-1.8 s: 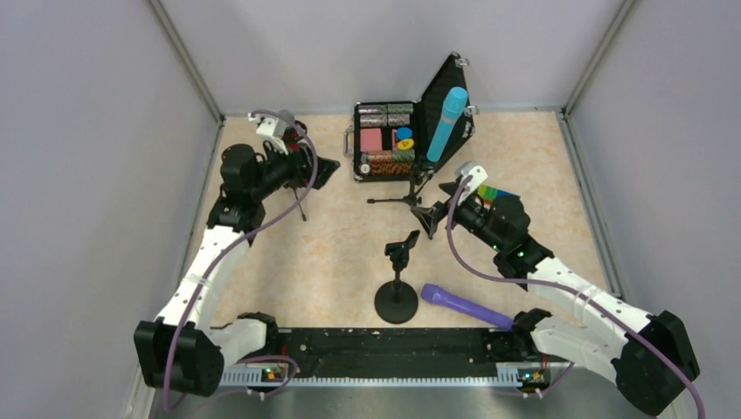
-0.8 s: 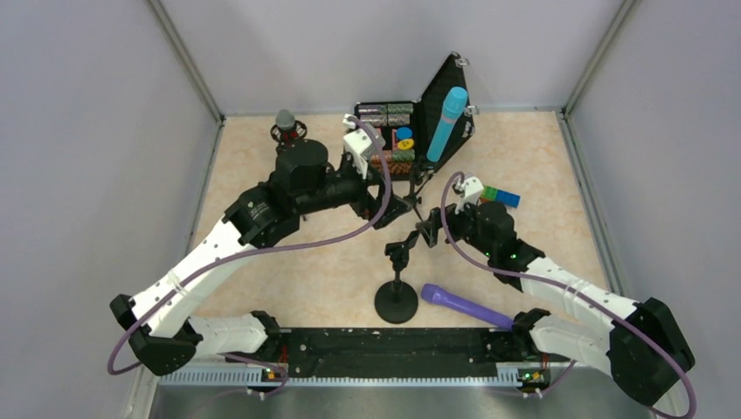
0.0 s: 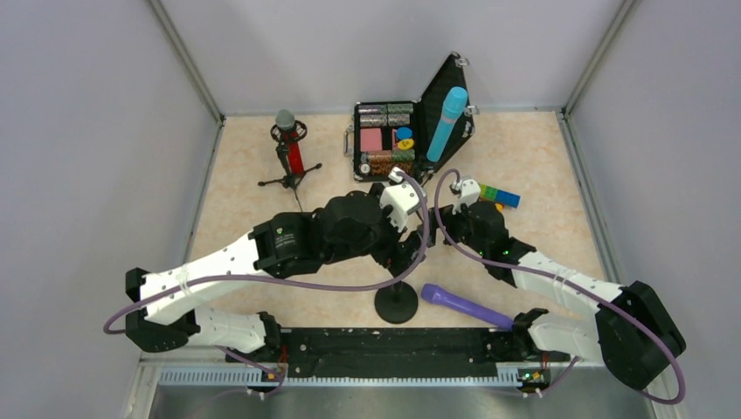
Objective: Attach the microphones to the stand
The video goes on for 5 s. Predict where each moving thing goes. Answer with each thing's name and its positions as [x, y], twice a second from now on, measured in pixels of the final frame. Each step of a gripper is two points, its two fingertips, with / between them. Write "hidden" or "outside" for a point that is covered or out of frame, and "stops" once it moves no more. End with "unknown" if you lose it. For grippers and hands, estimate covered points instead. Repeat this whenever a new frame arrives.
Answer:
black round-base microphone stand: [397, 285] [396, 284] [389, 267] [374, 237] [369, 224] stops
robot's left gripper: [397, 224]/[424, 256] [401, 234]/[410, 244] [393, 229]/[403, 242] [377, 197]/[388, 211] [372, 177]/[381, 191] [369, 172]/[376, 187] [372, 154]/[384, 186] [369, 145]/[382, 183] [363, 154]/[378, 192] [362, 162]/[377, 198] [355, 160]/[372, 196]
robot's right gripper: [418, 227]/[447, 217] [419, 228]/[448, 219] [419, 228]/[448, 219] [419, 228]/[448, 219] [418, 232]/[446, 218] [419, 236]/[445, 219] [421, 242]/[446, 225] [424, 246]/[450, 230] [423, 260]/[449, 248] [418, 289]/[445, 276] [427, 304]/[455, 288]

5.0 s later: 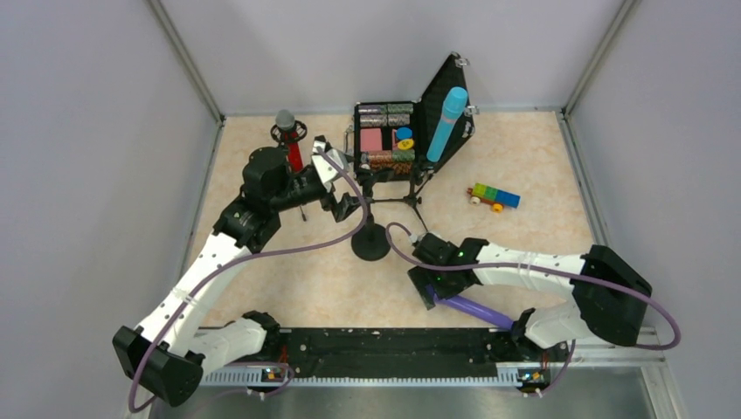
purple microphone: [464, 306] [461, 298] [456, 288] [454, 284] [450, 288] [448, 287] [446, 285] [444, 284] [442, 281] [436, 260] [433, 228]
robot's left gripper: [354, 160]/[371, 196] [349, 162]/[367, 198] [348, 164]/[366, 198] [348, 166]/[366, 200] [347, 165]/[365, 199] [346, 165]/[365, 199] [346, 165]/[365, 198] [345, 165]/[364, 198] [338, 162]/[359, 197] [331, 156]/[354, 190] [325, 152]/[351, 185]
robot's right gripper: [428, 304]/[455, 288] [432, 287]/[448, 278] [424, 269]/[440, 263] [416, 259]/[445, 246] [431, 271]/[443, 266] [424, 262]/[443, 257] [428, 270]/[451, 260] [430, 274]/[439, 270] [429, 273]/[438, 267] [422, 251]/[432, 245] [423, 223]/[433, 215]

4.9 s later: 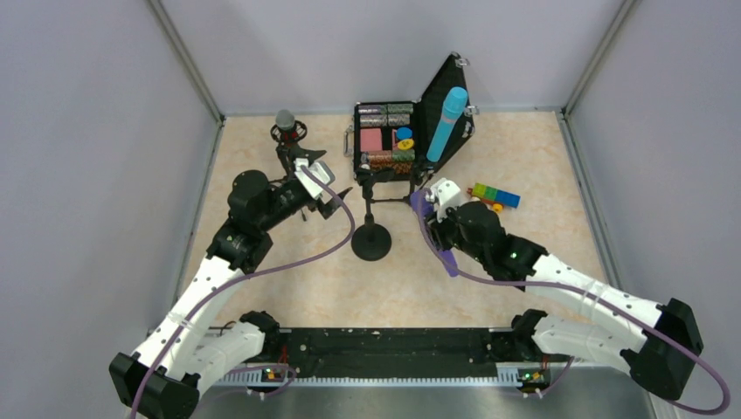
purple microphone: [434, 231] [426, 202] [423, 170] [428, 150] [424, 139] [422, 135] [418, 136] [414, 138] [409, 140] [402, 144] [401, 148]
robot's left gripper: [326, 152]/[351, 185] [324, 153]/[350, 183] [300, 147]/[332, 164] [326, 127]/[350, 148] [353, 137]/[365, 169] [362, 152]/[375, 185] [364, 155]/[379, 188] [367, 161]/[381, 193] [369, 168]/[377, 185] stops
robot's right gripper: [423, 226]/[433, 219] [416, 195]/[427, 187] [411, 164]/[421, 157] [417, 143]/[427, 136] [412, 134]/[421, 126] [409, 130]/[419, 122] [409, 129]/[418, 122] [405, 130]/[413, 123] [396, 135]/[405, 128] [385, 140]/[393, 133] [387, 144]/[395, 136]

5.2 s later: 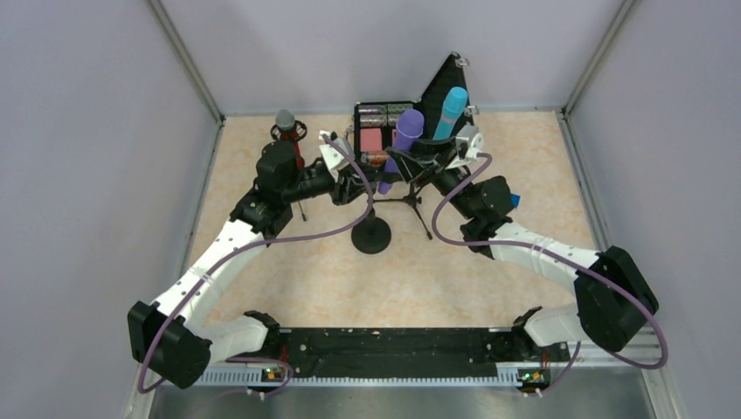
robot's left gripper: [371, 169]/[377, 182] [371, 169]/[377, 183] [364, 160]/[381, 192] [363, 158]/[381, 190] [362, 158]/[380, 189] [359, 157]/[378, 189] [356, 155]/[376, 188] [355, 156]/[375, 188] [356, 159]/[373, 194] [356, 147]/[375, 179] [376, 145]/[381, 153]
robot's right gripper: [387, 147]/[395, 138] [385, 148]/[393, 139] [382, 149]/[390, 140] [379, 151]/[390, 138] [366, 168]/[387, 142] [372, 173]/[394, 144] [382, 183]/[404, 153] [388, 188]/[412, 159] [399, 197]/[425, 172] [403, 209]/[426, 187] [402, 211]/[425, 191]

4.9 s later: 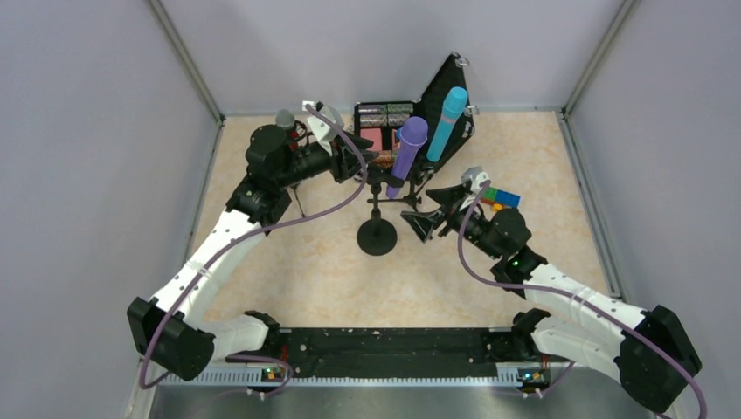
purple microphone: [408, 155] [408, 155] [408, 155] [404, 174] [402, 182] stops
robot's left gripper: [374, 143]/[379, 152] [387, 159]/[389, 163] [388, 165]/[389, 168] [382, 185]/[382, 185] [382, 190]/[382, 190] [379, 191]/[379, 191] [377, 188]/[383, 195] [364, 173]/[382, 192] [346, 173]/[370, 188] [333, 171]/[355, 178] [320, 181]/[339, 180]
robot's right gripper: [402, 211]/[425, 190] [402, 212]/[424, 193] [401, 212]/[424, 193] [401, 212]/[424, 194] [401, 212]/[424, 194] [401, 213]/[423, 195] [400, 213]/[423, 196] [399, 214]/[422, 196] [399, 215]/[421, 197] [397, 221]/[418, 202] [409, 229]/[430, 214]

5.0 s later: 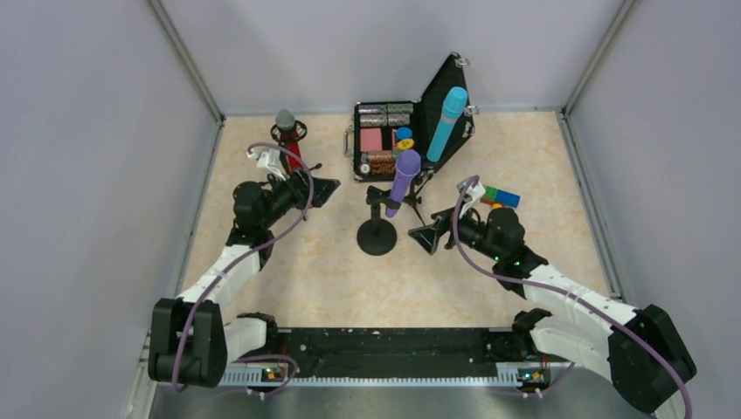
robot's left gripper: [320, 181]/[338, 180] [305, 196]/[325, 186] [286, 202]/[311, 190] [269, 196]/[298, 188] [265, 206]/[296, 204] [261, 204]/[293, 202] [257, 202]/[289, 199] stops
robot's right gripper: [410, 230]/[431, 215] [424, 224]/[446, 217] [442, 209]/[469, 207] [468, 196]/[501, 195] [480, 214]/[515, 213] [479, 204]/[514, 204] [479, 203]/[513, 202] [468, 204]/[502, 198] [470, 205]/[505, 199] [500, 195]/[537, 198] [495, 212]/[529, 214]

